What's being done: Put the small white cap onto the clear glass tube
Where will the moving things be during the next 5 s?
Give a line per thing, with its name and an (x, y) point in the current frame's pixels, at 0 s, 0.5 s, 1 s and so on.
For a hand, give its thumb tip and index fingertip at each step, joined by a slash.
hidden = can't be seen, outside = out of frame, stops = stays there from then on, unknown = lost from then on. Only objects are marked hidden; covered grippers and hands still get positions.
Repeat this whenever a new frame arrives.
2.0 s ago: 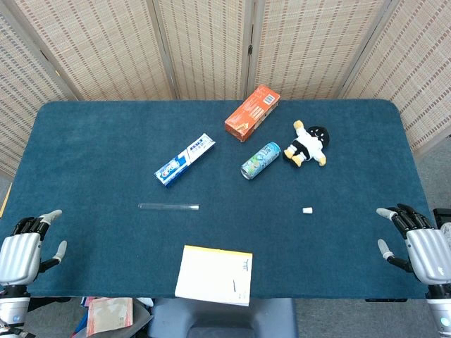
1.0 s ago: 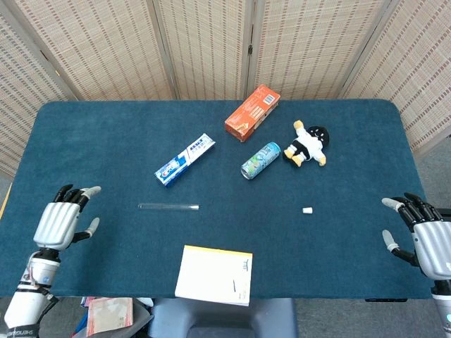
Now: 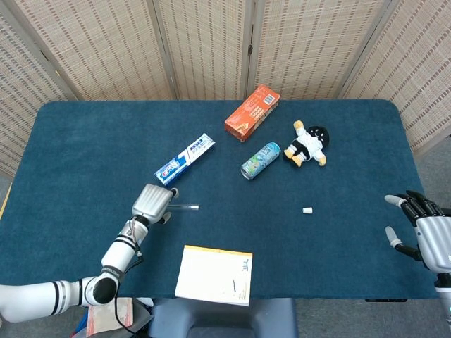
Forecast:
clear glass tube: (168, 206) (168, 206) (170, 209) (169, 211) (169, 210) (161, 206) (141, 205) (134, 211) (133, 216) (131, 219) (132, 223)
small white cap: (307, 211) (307, 211) (307, 211) (307, 211) (307, 211) (307, 211) (307, 211) (307, 211) (307, 211) (305, 211) (298, 211)
left robot hand: (169, 214)/(176, 194) (175, 213)/(181, 198) (173, 216)/(179, 202) (172, 218)/(177, 204) (172, 216)/(176, 203) (165, 212)/(165, 202) (146, 211)/(146, 201) (139, 216)/(139, 207) (138, 221)/(138, 211) (137, 225)/(137, 215) (138, 228)/(138, 219)
right robot hand: (388, 228)/(386, 198) (391, 227)/(389, 197) (392, 227)/(390, 197) (391, 227)/(390, 197) (392, 227)/(390, 196) (392, 225)/(387, 197) (375, 223)/(362, 203) (354, 222)/(339, 210) (336, 218)/(323, 211) (324, 216)/(310, 210) (316, 214)/(301, 208)

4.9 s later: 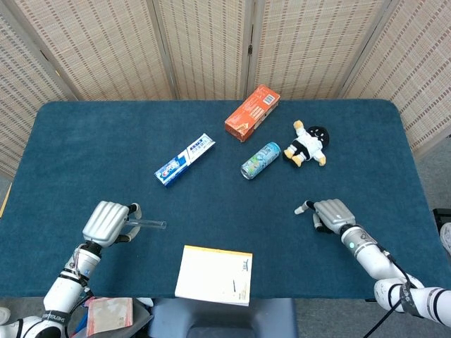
clear glass tube: (133, 223) (131, 225) (134, 228) (133, 229) (131, 230) (133, 231) (131, 231) (130, 230) (130, 227) (149, 213) (167, 205)
small white cap: (298, 211) (297, 211) (297, 211) (297, 211) (297, 211) (297, 211) (297, 211) (298, 210) (298, 210) (274, 197) (248, 191)
left robot hand: (139, 227)/(138, 218) (137, 230)/(137, 221) (140, 234)/(140, 225) (139, 234)/(139, 225) (137, 235)/(137, 226) (140, 236)/(139, 227) (138, 236)/(138, 227) (137, 235)/(137, 227) (137, 232)/(137, 223) (158, 218)/(158, 208) (176, 209)/(176, 199)
right robot hand: (315, 215)/(299, 210) (319, 213)/(307, 204) (328, 220)/(318, 196) (317, 213)/(310, 193) (301, 216)/(295, 202) (300, 216)/(295, 204) (298, 214)/(294, 204) (298, 214)/(295, 206) (298, 213)/(295, 206) (276, 201)/(272, 192) (251, 196)/(247, 186)

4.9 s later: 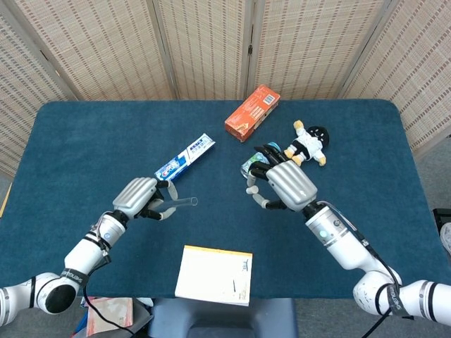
clear glass tube: (165, 205) (174, 206) (182, 207) (188, 208) (188, 208) (187, 209) (188, 208) (179, 206) (180, 209) (189, 210) (191, 211)
small white cap: (252, 190) (235, 196) (223, 200) (219, 200) (219, 201) (218, 201) (220, 202) (211, 204) (211, 212) (218, 214) (220, 218)
left robot hand: (175, 208)/(175, 199) (183, 210)/(183, 200) (191, 211)/(191, 201) (195, 212)/(195, 202) (196, 212)/(195, 202) (197, 212)/(197, 202) (195, 212)/(195, 202) (185, 211)/(185, 201) (184, 214)/(184, 204) (191, 215)/(192, 206) (187, 213)/(190, 202)
right robot hand: (254, 195)/(250, 185) (239, 201)/(233, 191) (226, 204)/(221, 195) (222, 205)/(217, 195) (222, 206)/(216, 196) (219, 206)/(215, 197) (220, 206)/(217, 198) (233, 203)/(223, 183) (266, 196)/(257, 174) (283, 193)/(276, 171) (296, 191)/(290, 169)

